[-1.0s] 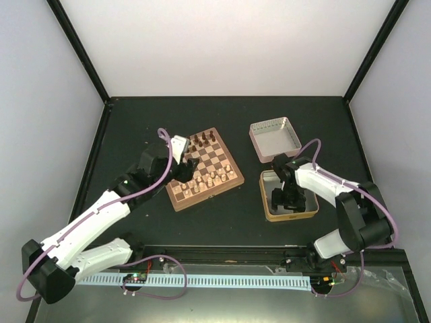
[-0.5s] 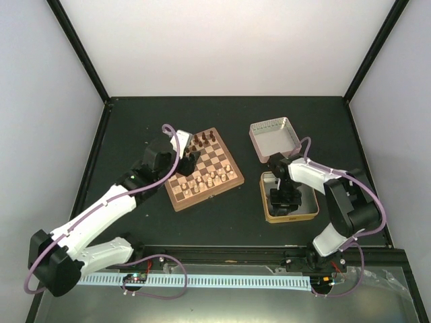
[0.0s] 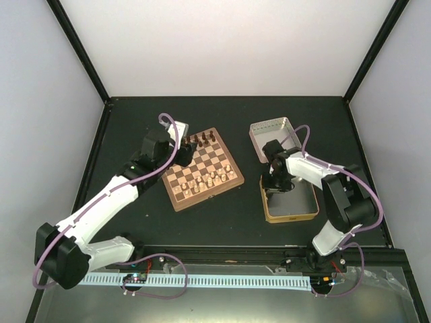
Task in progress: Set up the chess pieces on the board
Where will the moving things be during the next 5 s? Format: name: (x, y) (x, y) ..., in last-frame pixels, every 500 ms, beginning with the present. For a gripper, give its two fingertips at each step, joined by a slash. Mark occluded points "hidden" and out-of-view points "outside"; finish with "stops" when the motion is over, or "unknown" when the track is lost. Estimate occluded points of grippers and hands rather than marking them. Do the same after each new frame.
robot's left gripper: (182, 140)/(195, 145) (185, 142)/(198, 146) (187, 141)/(199, 145) (187, 141)/(199, 145) (188, 146)/(200, 150) (224, 170)/(233, 175) (259, 186)/(266, 192) (269, 186)/(273, 190) (271, 187)/(273, 188) (266, 189)/(267, 192) (262, 188)/(263, 193)
robot's right gripper: (267, 191)/(273, 192) (261, 194)/(268, 195) (262, 197)/(266, 198) (270, 195)/(273, 195) (272, 179)/(274, 179) (274, 175)/(276, 176) (276, 176)/(278, 178) (274, 179)/(276, 181) (272, 179)/(275, 183) (265, 183)/(270, 185) (263, 187)/(265, 188)

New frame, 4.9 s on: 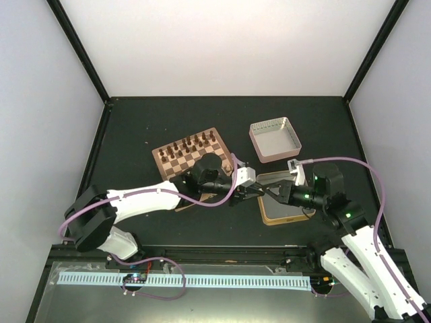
light wooden chess piece: hidden (261, 180) hidden hidden hidden hidden hidden (178, 196) stops
robot's left gripper: (263, 188)/(263, 192) (222, 170)/(232, 185) (138, 149)/(164, 154) (121, 157)/(150, 160) (112, 159)/(141, 160) (111, 159)/(141, 160) (111, 159)/(141, 160) (120, 161)/(149, 163) (140, 171)/(166, 175) (112, 160)/(139, 166) (97, 163)/(125, 168)
robot's right gripper: (263, 188)/(265, 188) (256, 171)/(258, 171) (195, 188)/(198, 186) (173, 196)/(176, 194) (177, 198)/(180, 195) (176, 197)/(179, 194) (175, 197)/(182, 191) (191, 176)/(208, 168) (262, 157)/(288, 158) (301, 156)/(333, 159) (319, 156)/(351, 161)

